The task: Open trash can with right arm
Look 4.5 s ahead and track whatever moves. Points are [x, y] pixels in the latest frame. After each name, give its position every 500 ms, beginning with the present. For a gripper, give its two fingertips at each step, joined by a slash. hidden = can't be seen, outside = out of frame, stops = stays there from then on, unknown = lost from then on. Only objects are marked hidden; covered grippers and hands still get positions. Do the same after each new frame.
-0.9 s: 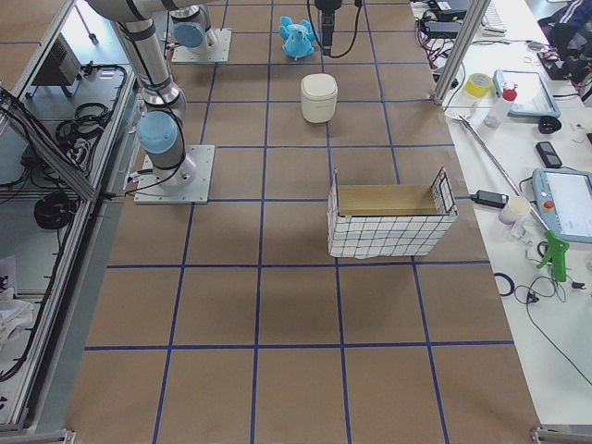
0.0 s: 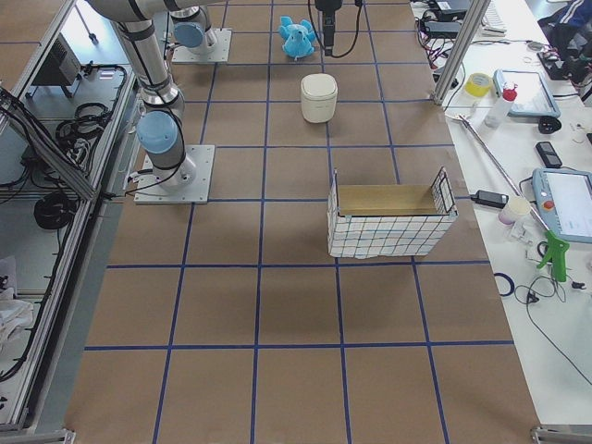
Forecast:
cream trash can lid: [319, 84] [319, 84] [319, 84] [319, 84] [319, 84] [319, 84] [318, 81] [316, 70] stops
black robot gripper: [327, 55]/[328, 55] [326, 55]/[327, 55] [325, 55]/[326, 56] [324, 57]/[325, 58] [321, 70]/[321, 70] [317, 82]/[317, 83] [319, 84]/[319, 85] [332, 63]/[332, 64] [336, 61]/[337, 62] [340, 60]/[341, 61]

